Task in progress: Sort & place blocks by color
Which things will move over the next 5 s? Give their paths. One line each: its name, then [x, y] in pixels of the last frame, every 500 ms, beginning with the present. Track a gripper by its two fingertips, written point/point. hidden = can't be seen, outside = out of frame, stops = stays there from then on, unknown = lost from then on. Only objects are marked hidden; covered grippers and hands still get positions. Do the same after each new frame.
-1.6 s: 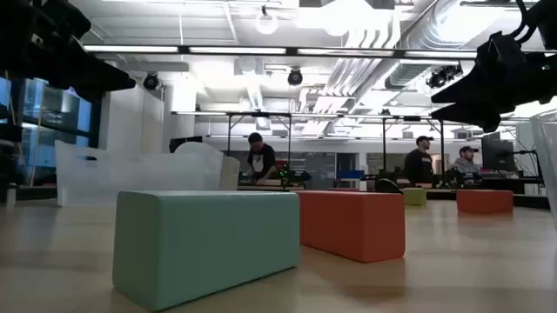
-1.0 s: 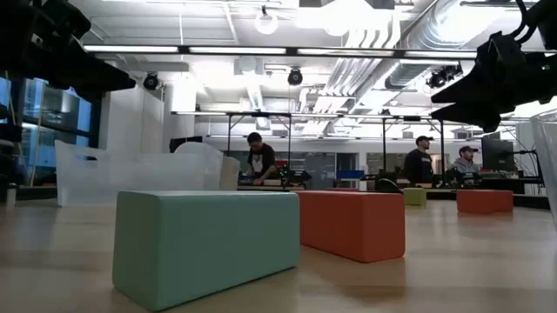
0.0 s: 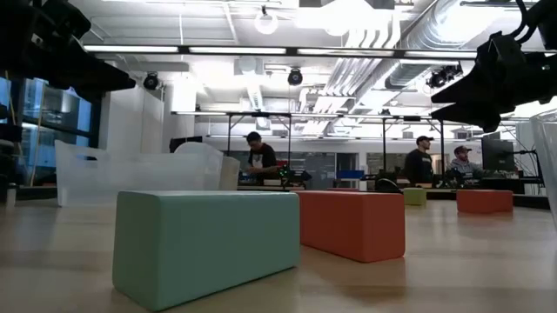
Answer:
robot's left gripper: [134, 85]/[130, 81] [134, 85]/[130, 81] [134, 85]/[130, 81] [134, 85]/[130, 81] [134, 85]/[130, 81] [135, 79]/[132, 74] [137, 82]/[130, 72] [141, 75]/[137, 56] [145, 10]/outside [151, 15]/outside [103, 57]/[122, 43]

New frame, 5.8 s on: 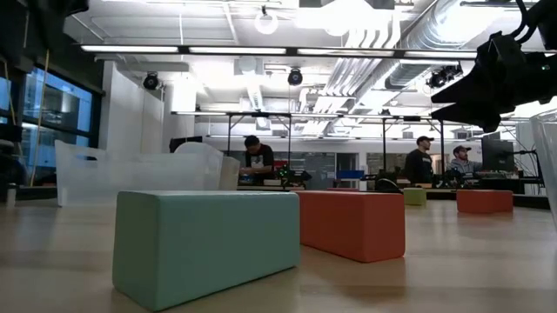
red block: hidden hidden hidden hidden hidden hidden hidden hidden [4, 159] [106, 89] [156, 79]
robot's left gripper: [14, 65]/[48, 57] outside outside outside outside outside outside outside outside [127, 85]/[136, 77] [170, 77]/[174, 74]

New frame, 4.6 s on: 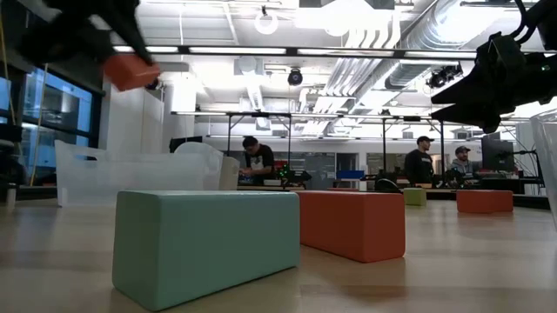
red block: [131, 71] [162, 81] [159, 119] [154, 152] [155, 170] [155, 178] [155, 182] [154, 186] [154, 190] stops
robot's left gripper: [145, 77]/[153, 69] [170, 84]/[173, 81] [170, 122]/[169, 120] [165, 163]/[163, 162] [166, 179]/[165, 179] [168, 179]/[168, 179] [169, 179]/[168, 179] [162, 193]/[161, 193] [167, 192]/[166, 193] [174, 176]/[172, 175] [183, 149]/[181, 148]
robot's right gripper: [430, 103]/[431, 118] [430, 104]/[430, 119] [430, 104]/[430, 119] [430, 104]/[430, 119] [430, 104]/[431, 119] [429, 101]/[432, 122] [429, 101]/[432, 121] [429, 101]/[432, 122] [429, 101]/[432, 122] [426, 89]/[429, 113] [435, 22]/[430, 49]

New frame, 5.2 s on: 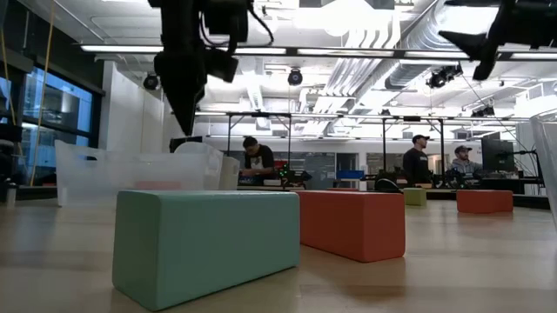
robot's left gripper: [189, 133]/[188, 133] [194, 91]/[194, 88] [192, 82]/[192, 79] [192, 82]/[192, 79] [192, 82]/[192, 79] [192, 82]/[193, 78] [192, 82]/[193, 79] [197, 81]/[198, 77] stops
robot's right gripper: [443, 4]/[437, 31] [421, 4]/[424, 27] [421, 33]/[437, 48] [411, 84]/[432, 93] [406, 125]/[428, 131] [400, 160]/[423, 164] [405, 181]/[429, 183] [401, 185]/[424, 188] [402, 192]/[425, 194] [401, 197]/[425, 199] [407, 197]/[419, 198]

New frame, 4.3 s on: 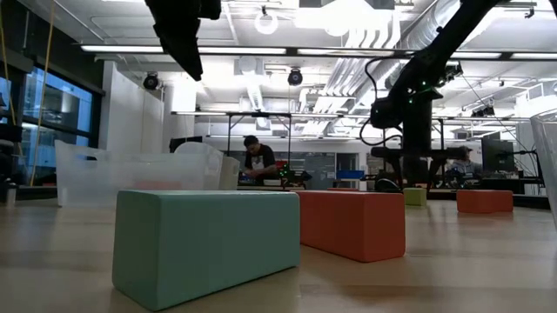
olive green block: hidden hidden hidden [400, 150] [396, 90] [465, 60] [534, 30] hidden hidden hidden hidden
robot's right gripper: [402, 194]/[425, 196] [406, 197]/[421, 198] [404, 191]/[415, 192] [389, 146]/[399, 149] [386, 87]/[396, 95] [436, 40]/[448, 55] [552, 2]/outside outside outside outside outside

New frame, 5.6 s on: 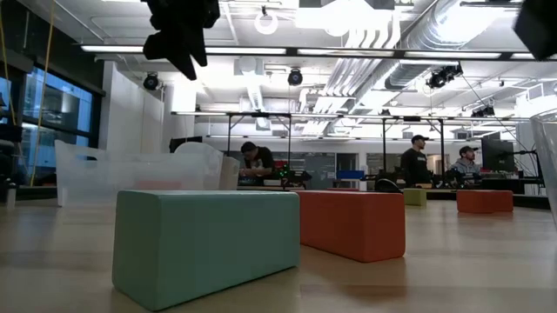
robot's left gripper: [195, 79]/[204, 68] [197, 78]/[203, 68] [194, 77]/[204, 64] [237, 52]/[242, 36] [265, 54]/[270, 40] [297, 97]/[303, 87] [318, 149]/[327, 142] [316, 183]/[326, 179] [323, 179]/[333, 176] [321, 185]/[332, 185] [321, 195]/[332, 195]
robot's right gripper: outside outside [468, 78]/[476, 78] [414, 59]/[424, 61] [361, 36]/[377, 38] [345, 20]/[361, 22] [347, 31]/[362, 32] stops

